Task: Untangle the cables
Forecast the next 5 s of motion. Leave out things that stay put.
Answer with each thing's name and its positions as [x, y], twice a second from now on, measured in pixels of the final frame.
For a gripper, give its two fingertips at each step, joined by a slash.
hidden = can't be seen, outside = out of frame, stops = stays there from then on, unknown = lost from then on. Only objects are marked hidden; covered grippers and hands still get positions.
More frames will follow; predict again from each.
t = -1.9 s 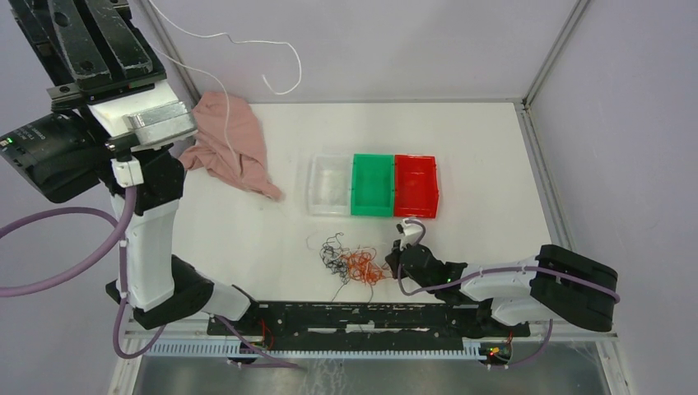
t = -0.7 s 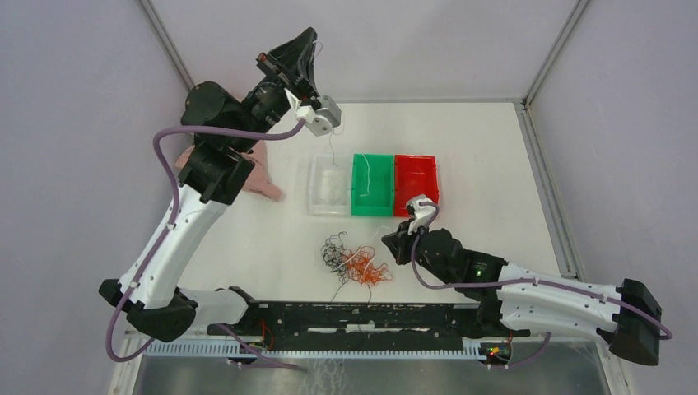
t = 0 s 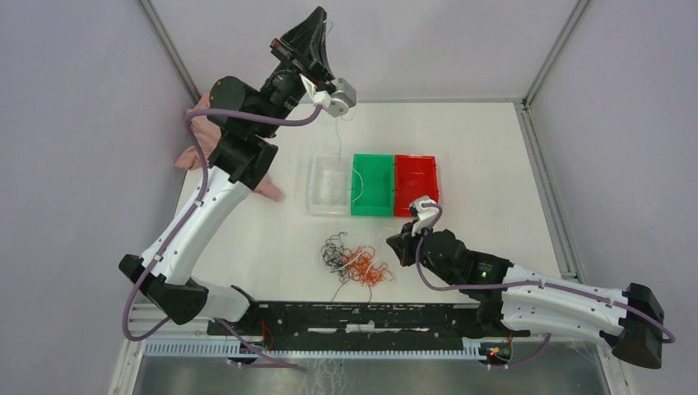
white cable: [341, 136] [323, 122] [332, 147] [332, 169] [330, 180] [330, 183] [330, 185] [330, 188] [330, 188] [330, 188] hidden
robot's left gripper: [324, 10]/[324, 10] [315, 3]/[315, 3] [332, 70]/[332, 70] [329, 97]/[329, 97] [330, 123]/[330, 123] [338, 148]/[338, 148] [336, 166]/[336, 166] [334, 170]/[339, 175] [325, 138]/[342, 157] [338, 158]/[347, 182] [354, 218]/[354, 240]
robot's right gripper: [387, 239]/[387, 239] [386, 239]/[386, 239] [387, 239]/[387, 239] [389, 239]/[389, 239] [391, 239]/[391, 239] [392, 237]/[392, 237] [391, 236]/[391, 236] [391, 236]/[391, 236] [386, 231]/[386, 231] [378, 228]/[378, 228] [362, 221]/[362, 221]

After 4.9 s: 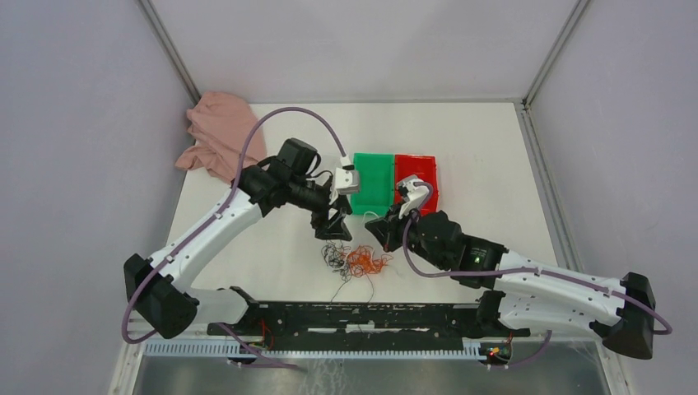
white cable: [360, 240] [361, 234] [357, 222] [349, 211] [337, 183] [337, 146] [353, 161] [351, 150] [328, 140] [330, 145] [318, 147]
orange cable: [365, 262] [362, 259] [363, 255] [351, 247] [343, 246] [344, 252] [349, 256] stops
robot's left gripper: [352, 214]/[352, 238] [361, 226]/[361, 229] [354, 185]/[354, 185] [347, 162]/[347, 162] [339, 132]/[339, 132] [331, 94]/[331, 94] [334, 94]/[334, 94] [336, 103]/[336, 103] [321, 84]/[321, 84] [315, 89]/[315, 89] [310, 95]/[310, 95]
robot's right gripper: [366, 223]/[366, 223] [359, 218]/[359, 218] [364, 222]/[366, 221] [350, 226]/[354, 223] [344, 227]/[347, 225] [339, 239]/[342, 237] [356, 244]/[358, 242] [378, 233]/[381, 232] [381, 234]/[383, 233] stops

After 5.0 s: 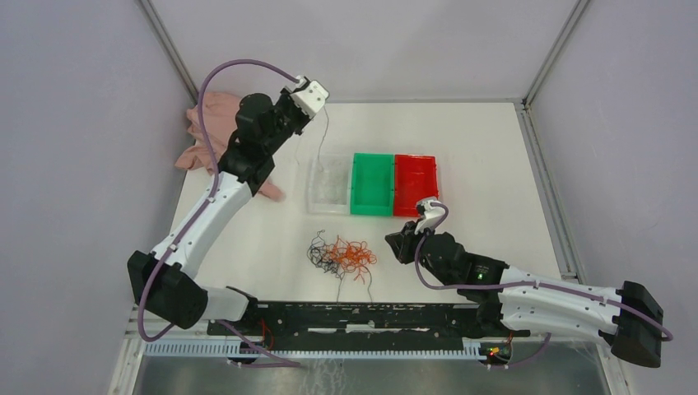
white cable: [317, 147] [339, 166] [342, 180] [343, 182] [340, 183] [338, 183] [337, 183] [334, 188] stops
robot's left gripper: [312, 96]/[312, 96] [335, 129]/[335, 129] [332, 153]/[332, 153] [319, 158]/[319, 158] [323, 168]/[323, 168] [322, 176]/[322, 176] [316, 178]/[319, 193] [273, 138]/[286, 157] stops
robot's right gripper: [386, 236]/[388, 236] [393, 233]/[394, 233] [394, 235]/[395, 235] [389, 227]/[390, 227] [357, 176]/[368, 175] [350, 169]/[356, 168] [348, 169]/[348, 169] [334, 177]/[334, 177] [342, 183]/[343, 182] [340, 159]/[346, 157] [335, 176]/[336, 176]

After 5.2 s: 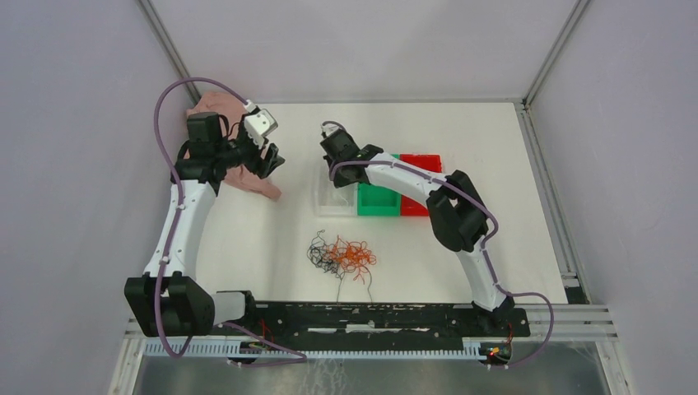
orange cable: [351, 258] [351, 258] [351, 258] [351, 258] [351, 258] [348, 255] [341, 247] [328, 240] [330, 239] [330, 246] [329, 246]
robot's left gripper: [269, 142]/[284, 160] [273, 153]/[287, 175] [295, 205]/[300, 230] [300, 213]/[303, 237] [301, 209]/[305, 233] [299, 202]/[304, 226] [309, 191]/[312, 219] [319, 195]/[322, 215] [323, 208]/[324, 214] [321, 209]/[321, 221] [325, 207]/[326, 216]
robot's right gripper: [341, 180]/[341, 180] [336, 180]/[347, 176] [342, 183]/[360, 175] [384, 258]/[395, 253] [369, 260]/[379, 256] [368, 253]/[368, 253] [343, 227]/[343, 227] [322, 212]/[322, 212] stops

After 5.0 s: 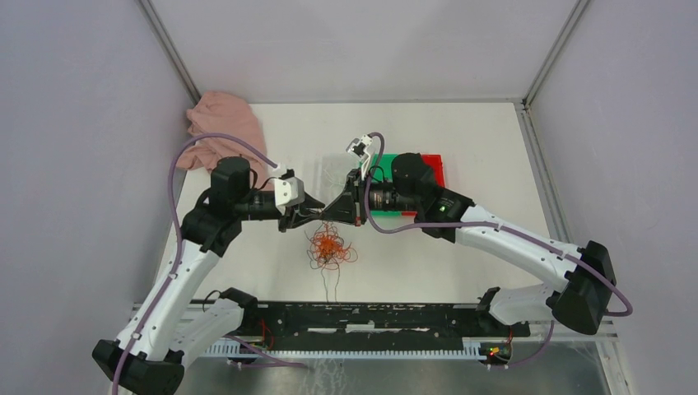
orange cable: [329, 245] [327, 237] [324, 232] [325, 231] [324, 231] [316, 224] [322, 215] [319, 192] [301, 163] [286, 176] [288, 208]
black cable: [329, 255] [325, 250] [319, 247] [317, 247] [316, 244] [317, 249] [331, 254] [340, 261] [350, 262] [348, 260] [337, 264]
robot's left gripper: [325, 207]/[326, 215] [323, 203]/[323, 203] [322, 200]/[322, 200] [323, 200]/[323, 200] [324, 190]/[324, 190] [327, 172]/[327, 172] [316, 146]/[316, 146] [282, 89]/[282, 89] outside outside [240, 36]/[240, 36]
robot's right gripper: [320, 216]/[320, 216] [319, 221]/[324, 215] [342, 203]/[351, 195] [320, 209]/[331, 199] [306, 205]/[319, 195] [308, 212]/[320, 205] [326, 237]/[338, 232] [337, 253]/[348, 247] [340, 256]/[353, 249] [352, 259]/[369, 250] [320, 234]/[335, 217]

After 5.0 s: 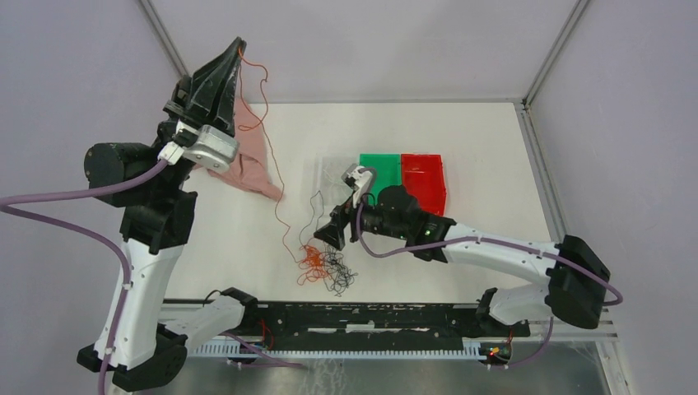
orange cable: [290, 210] [289, 215] [293, 218] [320, 235] [322, 244] [328, 247] [333, 249] [333, 250] [327, 254] [320, 250] [320, 245]
black cable: [336, 265] [337, 267] [337, 267] [337, 265] [337, 265] [340, 264] [342, 266] [341, 268] [335, 272] [322, 270] [318, 268]
robot's left gripper: [243, 39]/[243, 39] [245, 53]/[245, 53] [256, 77]/[256, 77] [308, 182]/[308, 182] [320, 223]/[320, 223] [317, 232]/[317, 233] [319, 225]/[322, 239] [319, 217]/[322, 230] [325, 234]/[326, 239] [322, 227]/[322, 227] [323, 220]/[323, 220]
robot's right gripper: [315, 234]/[330, 216] [287, 244]/[298, 230] [289, 227]/[289, 227] [319, 207]/[319, 207] [320, 212]/[320, 212] [327, 217]/[327, 217] [328, 221]/[328, 221] [325, 223]/[325, 223] [319, 226]/[319, 226] [326, 235]/[339, 220] [315, 238]/[323, 228]

